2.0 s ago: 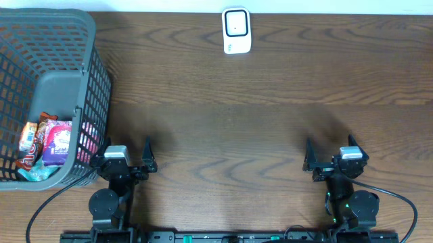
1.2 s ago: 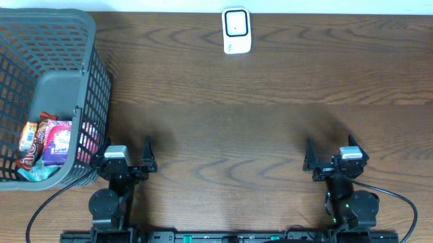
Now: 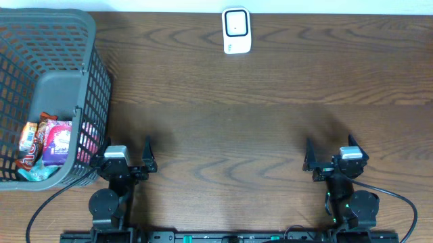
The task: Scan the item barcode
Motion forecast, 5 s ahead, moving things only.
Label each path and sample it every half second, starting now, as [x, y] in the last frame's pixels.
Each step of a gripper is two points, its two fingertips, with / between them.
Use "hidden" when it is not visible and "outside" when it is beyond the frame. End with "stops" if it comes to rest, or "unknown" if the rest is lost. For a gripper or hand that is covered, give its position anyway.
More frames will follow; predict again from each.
left gripper: [108, 138]/[148, 137] [108, 138]/[148, 137] [115, 135]/[152, 137] [132, 128]/[163, 138] [95, 111]/[143, 128] [32, 3]/[91, 11] [7, 27]/[37, 27] [12, 59]/[43, 64] [16, 86]/[46, 97] [11, 96]/[37, 109] [12, 98]/[37, 111]

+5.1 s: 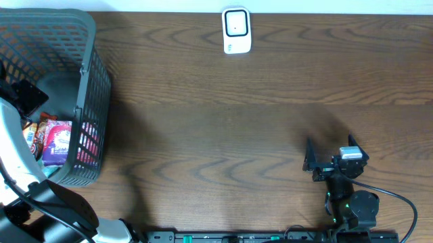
left gripper: [12, 98]/[37, 111] [14, 99]/[39, 113] [16, 103]/[41, 115] [22, 110]/[46, 122] [27, 115]/[51, 127] [27, 115]/[51, 127] [27, 114]/[50, 126] [26, 113]/[49, 125] [32, 118]/[54, 129] [39, 125]/[60, 135] [46, 132]/[63, 139]

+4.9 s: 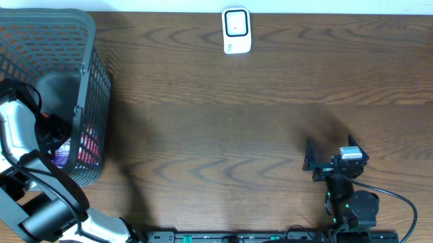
purple and pink pack: [71, 145] [76, 144] [35, 57] [131, 62] [212, 73] [243, 93] [241, 97] [239, 102] stops
left gripper: [45, 132]/[64, 139] [51, 132]/[60, 137] [15, 68]/[30, 74] [109, 63]/[121, 72] [192, 65]/[201, 74] [217, 75]/[225, 87] [140, 58]/[155, 74] [63, 42]/[85, 62] [37, 60]/[61, 78] [43, 102]/[67, 113] [47, 134]/[69, 140]

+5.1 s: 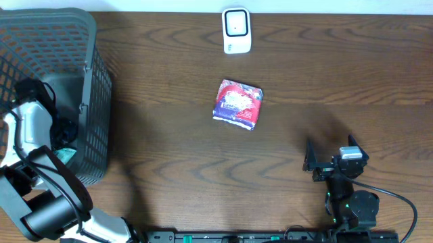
teal packet: [51, 164] [51, 164] [58, 156] [119, 103] [180, 49] [248, 82] [279, 102] [284, 115] stops
left gripper: [47, 137]/[69, 142] [49, 150]/[66, 154] [51, 142]/[62, 146] [114, 97]/[125, 102] [176, 51]/[188, 57] [249, 82]/[256, 89] [276, 95]/[283, 103] [237, 79]/[251, 87] [133, 31]/[161, 35] [80, 33]/[111, 36] [62, 68]/[88, 73]

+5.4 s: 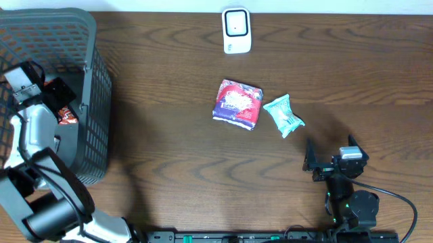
red-brown candy bar: [58, 102] [54, 97] [50, 92] hidden [181, 32] [245, 65] [267, 86] [267, 100] stops
left gripper: [47, 95]/[69, 103] [46, 92]/[62, 99] [45, 89]/[55, 95] [22, 59]/[35, 65] [177, 29]/[187, 32] [241, 70]/[249, 74] [264, 89]/[271, 94] [264, 97]/[273, 101] [260, 74]/[279, 78] [119, 28]/[151, 34] [15, 61]/[39, 62]

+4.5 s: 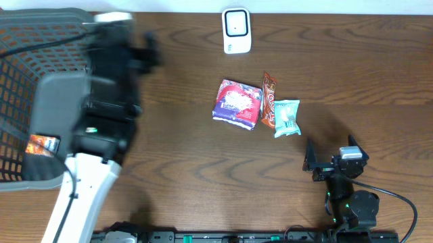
small orange pack: [42, 145] hidden [42, 145] [42, 145] [42, 145] [42, 145] hidden [89, 10] [173, 47] [258, 89] [265, 121]
left gripper: [119, 28]/[151, 34] [15, 61]/[39, 62] [28, 118]/[51, 124] [35, 130]/[57, 133] [36, 135]/[57, 138] [39, 139]/[55, 143] [31, 108]/[45, 113] [63, 24]/[78, 38] [160, 40]/[173, 55] [250, 76]/[260, 87] [255, 78]/[270, 85]

